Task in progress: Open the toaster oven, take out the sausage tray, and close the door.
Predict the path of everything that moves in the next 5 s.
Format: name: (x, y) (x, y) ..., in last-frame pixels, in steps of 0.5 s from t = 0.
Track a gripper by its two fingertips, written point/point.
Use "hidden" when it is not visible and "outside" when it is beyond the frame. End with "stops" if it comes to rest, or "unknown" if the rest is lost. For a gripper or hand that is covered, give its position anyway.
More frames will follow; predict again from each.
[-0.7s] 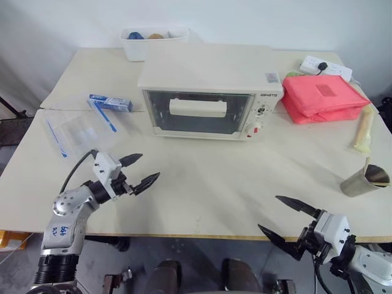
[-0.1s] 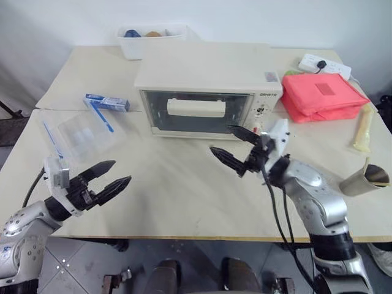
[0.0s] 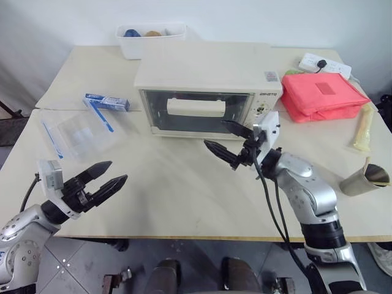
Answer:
glass oven door with white handle: (196, 113) (193, 118) (190, 123) (188, 127) (186, 138) (186, 152) (185, 160) (182, 161) stops
ridged metal baking tray: hidden hidden (191, 99) (190, 99) (188, 99) (189, 99) (187, 99) (182, 100) (179, 99) (178, 103) (180, 115)
curved red sausage: hidden hidden (173, 96) (171, 96) (170, 96) (170, 96) (168, 96) (163, 97) (160, 97) (159, 100) (159, 111)
left gripper: (112, 162)/(128, 175) (109, 156)/(125, 169) (111, 145)/(125, 155) (133, 108)/(137, 112) (147, 118)/(148, 121) (151, 144)/(153, 147) (141, 156)/(151, 166) (124, 146)/(146, 163) (132, 126)/(153, 143) (139, 111)/(158, 127) (135, 114)/(153, 127)
right gripper: (221, 121)/(204, 141) (217, 126)/(201, 152) (213, 131)/(198, 162) (212, 135)/(199, 167) (210, 133)/(198, 165) (208, 124)/(195, 154) (202, 110)/(195, 134) (193, 100)/(195, 112) (188, 103)/(190, 109) (187, 109)/(189, 114) (189, 125)/(191, 130)

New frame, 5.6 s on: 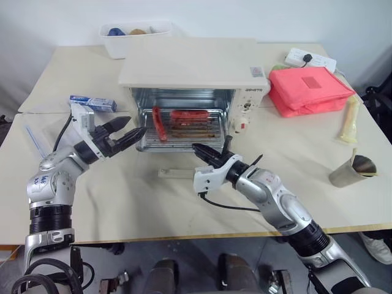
glass oven door with white handle: (182, 158) (181, 159) (182, 159) (182, 159) (181, 159) (184, 159) (186, 143) (186, 124) (187, 112) (189, 112) (192, 112)
ridged metal baking tray: (181, 130) (178, 138) (171, 140) (165, 146) (156, 164) (118, 177) (92, 175) (69, 169) (67, 164) (119, 170) (171, 176)
curved red sausage: (159, 124) (152, 135) (146, 139) (142, 144) (133, 165) (99, 188) (74, 191) (53, 188) (52, 182) (102, 180) (152, 178)
straight red sausage: (189, 115) (182, 119) (174, 120) (168, 124) (156, 143) (127, 164) (101, 165) (77, 160) (74, 156) (126, 164) (177, 172)
left gripper: (131, 117)/(147, 128) (134, 136)/(143, 139) (144, 147)/(144, 149) (145, 152)/(142, 156) (136, 173)/(134, 177) (106, 194)/(107, 198) (82, 195)/(85, 198) (61, 192)/(64, 195) (60, 185)/(63, 189) (106, 184)/(107, 188) (153, 184)/(151, 188)
right gripper: (192, 144)/(194, 149) (190, 151)/(193, 156) (186, 153)/(189, 157) (182, 158)/(185, 162) (201, 138)/(196, 167) (238, 148)/(235, 159) (241, 142)/(240, 145) (236, 128)/(235, 131) (235, 119)/(233, 125) (253, 142)/(246, 159) (271, 165)/(259, 194)

